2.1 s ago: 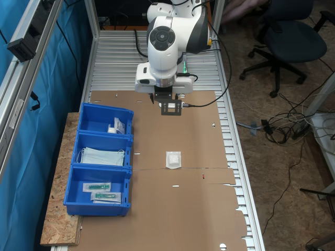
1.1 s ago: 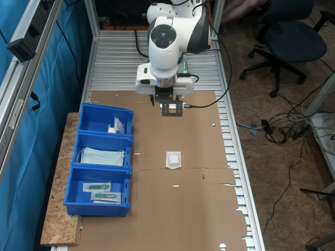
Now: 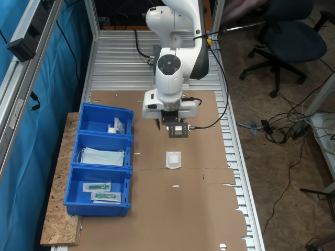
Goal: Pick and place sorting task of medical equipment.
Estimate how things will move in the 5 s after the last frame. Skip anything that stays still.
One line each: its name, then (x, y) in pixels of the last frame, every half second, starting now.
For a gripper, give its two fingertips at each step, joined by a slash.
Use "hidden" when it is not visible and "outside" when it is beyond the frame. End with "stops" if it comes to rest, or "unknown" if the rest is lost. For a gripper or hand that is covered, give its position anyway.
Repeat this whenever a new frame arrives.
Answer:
gripper: (160, 128)/(180, 128) (163, 133)/(182, 133) (164, 142)/(183, 142) (162, 148)/(180, 149) (161, 156)/(179, 157) (164, 158)/(182, 159) stops

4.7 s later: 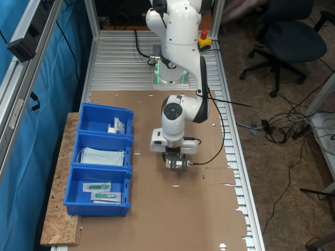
white square gauze packet: (173, 160) (174, 160) (174, 160) (174, 159) (176, 151) (167, 135) (139, 126) (120, 120) (108, 116) (107, 115) (105, 114)
gripper: (165, 160)/(182, 161) (166, 160)/(181, 161) (172, 162)/(175, 162) (173, 162)/(175, 162) (176, 155)/(178, 156) (169, 142)/(172, 142) (141, 130)/(143, 131) (118, 120)/(120, 121) (110, 115)/(112, 116) (108, 113)/(110, 114) (106, 112)/(108, 113)

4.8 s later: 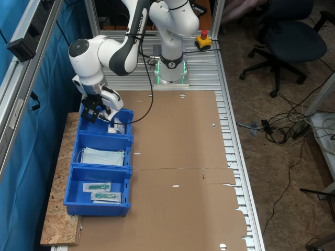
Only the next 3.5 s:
white square gauze packet: (106, 115) (105, 114) (104, 114) (116, 127) stops
gripper: (107, 112)/(109, 113) (106, 112)/(108, 113) (106, 112)/(107, 113) (104, 111)/(109, 114) (99, 108)/(113, 116) (113, 113)/(131, 119) (150, 120)/(170, 121) (170, 120)/(190, 118)

